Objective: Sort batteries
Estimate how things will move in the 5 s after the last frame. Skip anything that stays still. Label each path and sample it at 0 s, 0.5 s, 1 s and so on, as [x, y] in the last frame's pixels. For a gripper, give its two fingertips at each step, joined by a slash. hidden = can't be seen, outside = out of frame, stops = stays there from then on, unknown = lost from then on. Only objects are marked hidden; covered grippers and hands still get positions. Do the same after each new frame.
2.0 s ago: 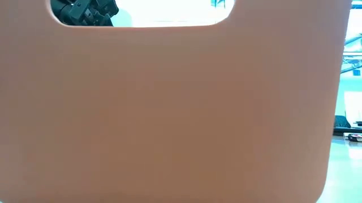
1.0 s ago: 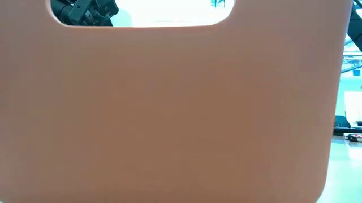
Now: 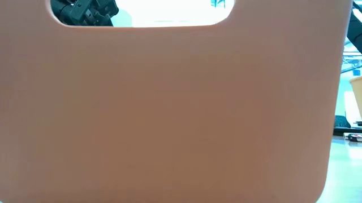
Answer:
yellow plastic bin: [361, 96] [360, 79] [361, 48] [360, 44] [358, 48] [358, 45] [358, 51] [357, 81] [355, 106] stops

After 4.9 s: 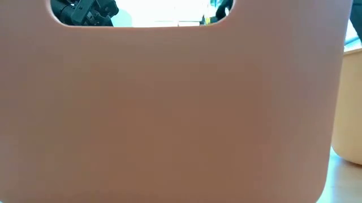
yellow plastic bin: [355, 106] [355, 106] [355, 106] [355, 106] [355, 106] [355, 106] [355, 106] [355, 106] [355, 104] [355, 96] [354, 87]
left gripper: [123, 59]/[116, 62] [134, 47]/[127, 52] [128, 20]/[130, 28] [127, 12]/[131, 20] [127, 9]/[132, 16] [127, 8]/[132, 15] [127, 9]/[132, 16] [129, 11]/[134, 19] [136, 18]/[142, 26] [136, 22]/[141, 29] [137, 25]/[139, 33]
right gripper: [243, 39]/[252, 42] [190, 25]/[197, 30] [195, 34]/[204, 39] outside outside outside [334, 70]/[342, 73] [337, 72]/[345, 74] [348, 76]/[356, 76] [348, 63]/[356, 63] [348, 51]/[356, 51]

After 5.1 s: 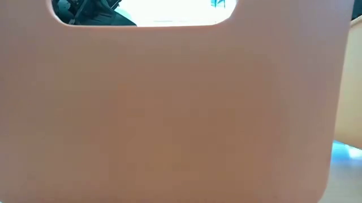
yellow plastic bin: [354, 86] [354, 95] [353, 105] stops
left gripper: [137, 26]/[139, 33] [141, 24]/[142, 32] [146, 23]/[144, 30] outside outside outside outside outside outside [88, 59]/[74, 63] [117, 58]/[103, 64]
right gripper: [348, 48]/[356, 48] [344, 61]/[353, 61] [340, 74]/[350, 74] outside outside outside outside outside outside outside outside

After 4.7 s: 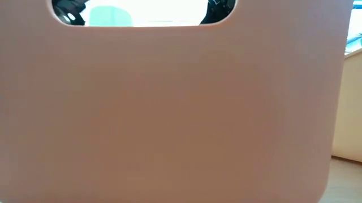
left gripper: [88, 59]/[74, 63] [137, 58]/[123, 64] [161, 65]/[147, 72] outside outside outside outside outside outside outside outside

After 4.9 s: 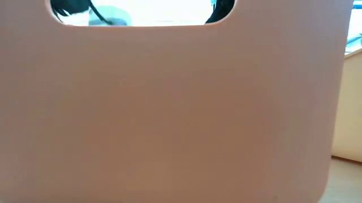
left gripper: outside outside outside outside outside outside outside outside [127, 73]/[110, 79] [148, 50]/[135, 58] [159, 49]/[147, 58]

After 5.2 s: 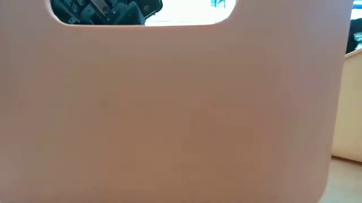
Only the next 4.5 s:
yellow plastic bin: [353, 107] [353, 107] [353, 107] [353, 105] [354, 99] [353, 107] stops
left gripper: [159, 56]/[147, 64] [162, 52]/[150, 60] [166, 44]/[155, 51] [173, 24]/[158, 35] [176, 0]/[147, 22] [174, 5]/[143, 25] [169, 14]/[142, 27] [166, 20]/[145, 27] [153, 15]/[144, 25] [141, 10]/[144, 23]
right gripper: [334, 76]/[346, 79] [342, 79]/[354, 79] [343, 83]/[353, 83] [345, 81]/[352, 81] [345, 73]/[352, 73] [345, 82]/[352, 82] [342, 82]/[352, 82] [339, 82]/[351, 82] outside outside

